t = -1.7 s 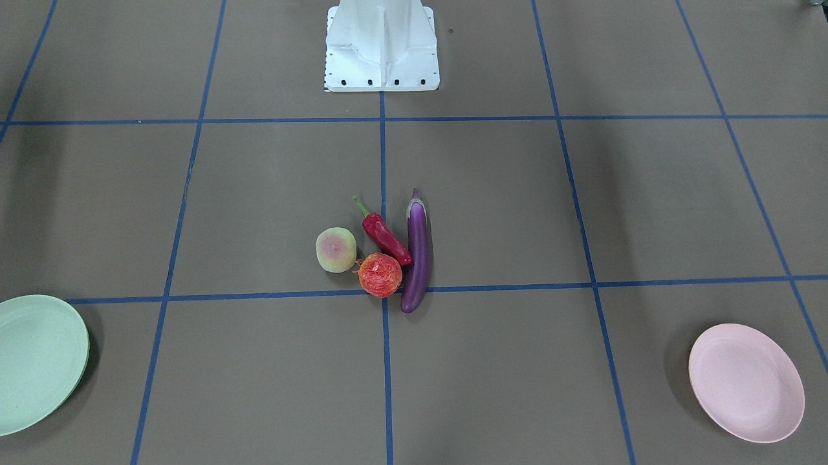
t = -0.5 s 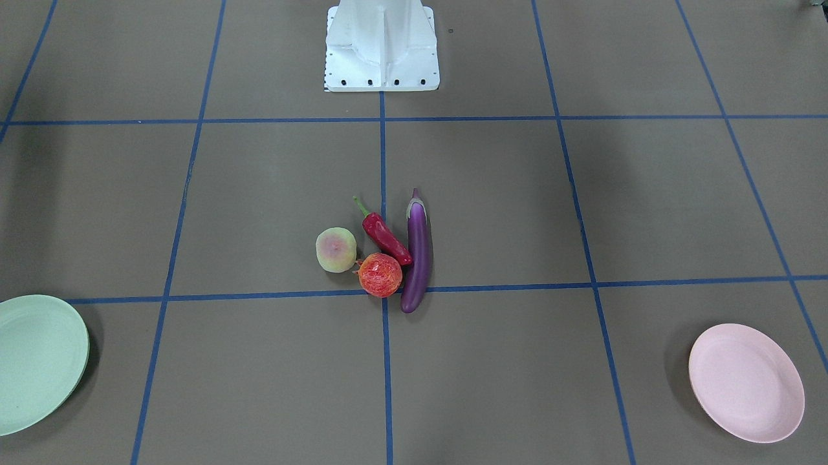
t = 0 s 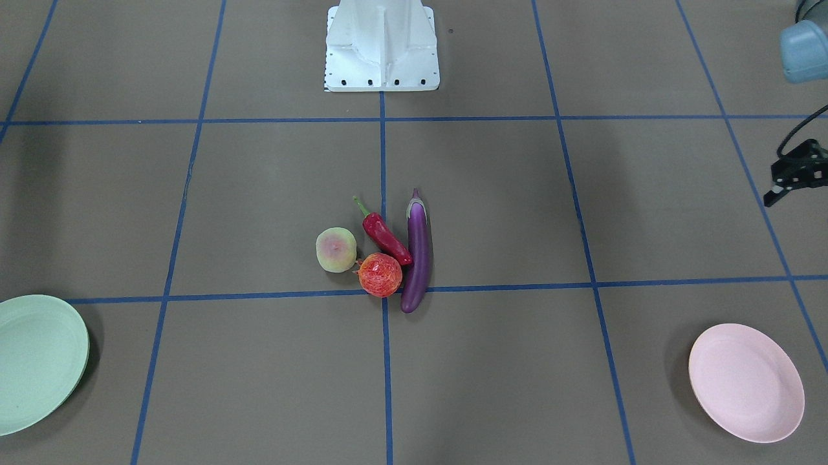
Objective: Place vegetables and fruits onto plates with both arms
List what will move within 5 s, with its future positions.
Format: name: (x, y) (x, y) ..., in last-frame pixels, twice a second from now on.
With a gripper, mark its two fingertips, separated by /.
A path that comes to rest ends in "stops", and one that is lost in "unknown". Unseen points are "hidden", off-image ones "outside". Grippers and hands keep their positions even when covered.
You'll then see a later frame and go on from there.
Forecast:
purple eggplant: (417, 252) (417, 252) (417, 252) (417, 252) (420, 254) (426, 257) (431, 260) (467, 273) (554, 305) (661, 349) (740, 384)
robot's left gripper: (825, 226)/(765, 204) (689, 212)/(638, 199) (538, 200)/(490, 196) (451, 222)/(404, 220) (441, 234)/(398, 232) (434, 234)/(400, 233) (421, 232)/(405, 231) (465, 247)/(448, 249) (550, 274)/(530, 278) (648, 310)/(628, 314) (750, 352)/(728, 355)
robot's right gripper: outside outside outside outside outside outside outside outside (111, 224)/(55, 235) (221, 230)/(163, 238) (295, 246)/(243, 250)

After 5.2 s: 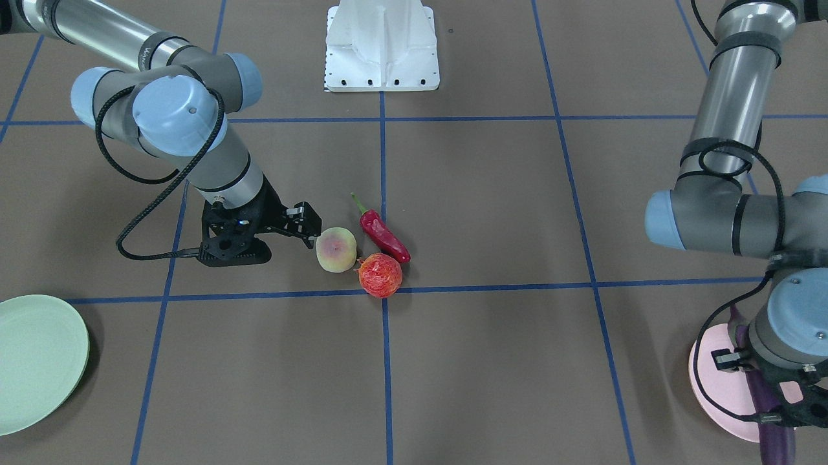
yellow-pink peach: (336, 249) (336, 249) (336, 249) (336, 249) (336, 249) (336, 249) (333, 253) (320, 259) (215, 284) (111, 310) (6, 335)
robot's left gripper: (763, 361)/(741, 364) (754, 366)/(733, 368) (776, 372)/(722, 377) (800, 378)/(735, 385) (805, 380)/(739, 387) (812, 381)/(745, 388) (815, 383)/(746, 390) (792, 378)/(723, 384) (709, 315)/(645, 324) (537, 222)/(484, 237) (442, 193)/(395, 205)
robot's right gripper: (309, 246)/(256, 250) (326, 241)/(274, 244) (340, 244)/(290, 246) (352, 245)/(303, 248) (358, 247)/(310, 250) (361, 249)/(314, 253) (357, 257)/(318, 259) (344, 261)/(304, 261) (280, 276)/(235, 273) (164, 302)/(111, 302) (20, 334)/outside

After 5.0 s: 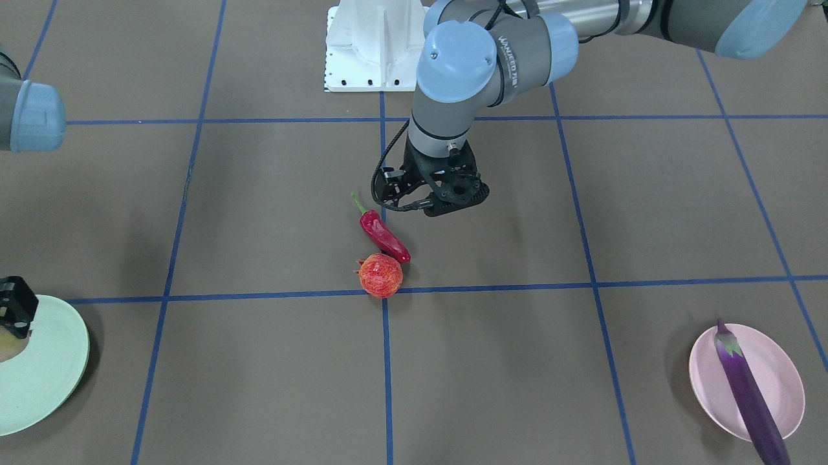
yellow-pink peach: (3, 336) hidden hidden hidden hidden hidden (31, 346) (44, 343) stops
red chili pepper: (382, 232) (382, 232) (382, 232) (382, 232) (385, 232) (391, 232) (397, 233) (405, 239) (464, 263) (573, 304) (682, 345)
robot's left gripper: (441, 193)/(394, 206) (409, 205)/(365, 217) (393, 213)/(352, 225) (389, 219)/(353, 229) (375, 224)/(357, 228) (381, 218)/(361, 223) (391, 219)/(371, 224) (399, 223)/(379, 229) (443, 241)/(420, 246) (548, 280)/(523, 282) (688, 321)/(660, 321)
robot's right gripper: (16, 335)/outside outside outside outside outside (22, 357)/outside (55, 344)/(3, 354) (68, 341)/(6, 353) (89, 334)/(26, 346) (133, 320)/(73, 328) (201, 299)/(146, 301)

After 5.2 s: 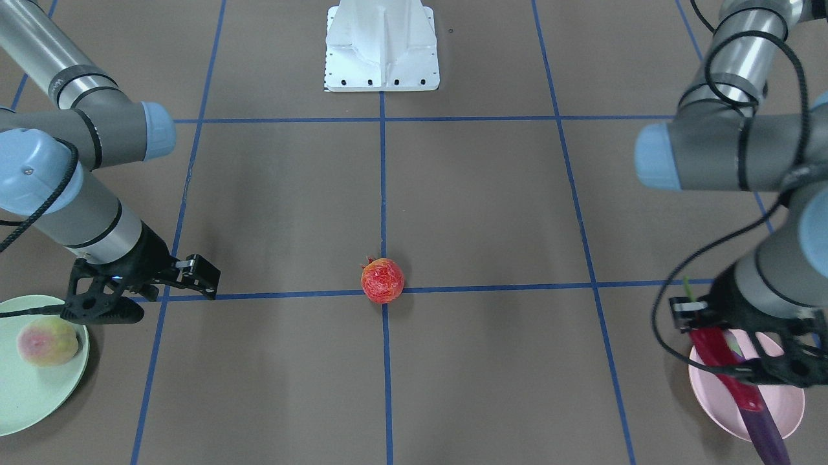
red chili pepper: (723, 360) (749, 369) (776, 378) (802, 386) (787, 383) (770, 378) stops
robot's left gripper: (743, 335)/(714, 335) outside/(806, 365) (816, 367)/(786, 364) (808, 359)/(779, 356) (811, 361)/(774, 358) (826, 367)/(760, 362) outside/(777, 367) outside/(785, 368) stops
robot's right gripper: (225, 295)/(171, 296) (291, 281)/(240, 280) (330, 270)/(279, 269) (347, 264)/(296, 263) (351, 262)/(301, 260) (354, 261)/(304, 260) (381, 266)/(330, 266) (397, 276)/(348, 279) (406, 280)/(357, 284) (407, 278)/(360, 282) (402, 282)/(365, 284)

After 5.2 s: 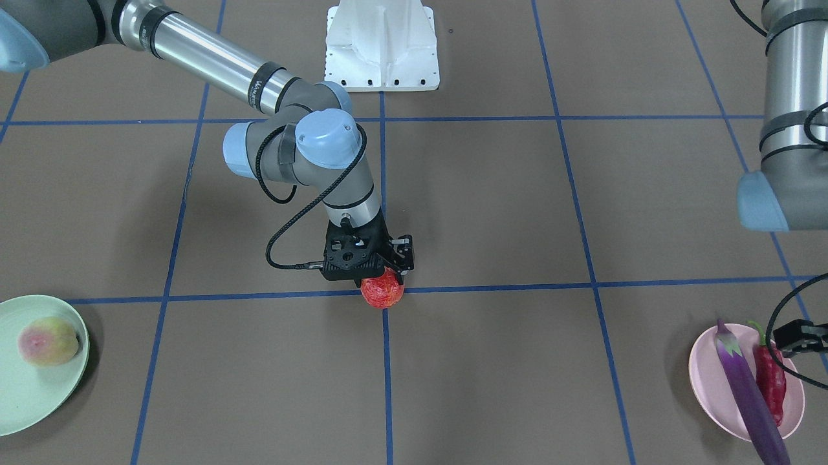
red pomegranate: (382, 285) (335, 306) (289, 327) (229, 347) (124, 368) (34, 384) (21, 375) (8, 366) (0, 360) hidden hidden
robot's left gripper: outside/(786, 352) outside/(794, 253) outside/(794, 199) outside outside outside outside outside outside outside outside
robot's right gripper: (401, 284)/(364, 287) (396, 293)/(356, 296) (366, 306)/(325, 309) (248, 345)/(203, 353) (112, 368)/(62, 382) (1, 388)/outside outside outside outside outside outside

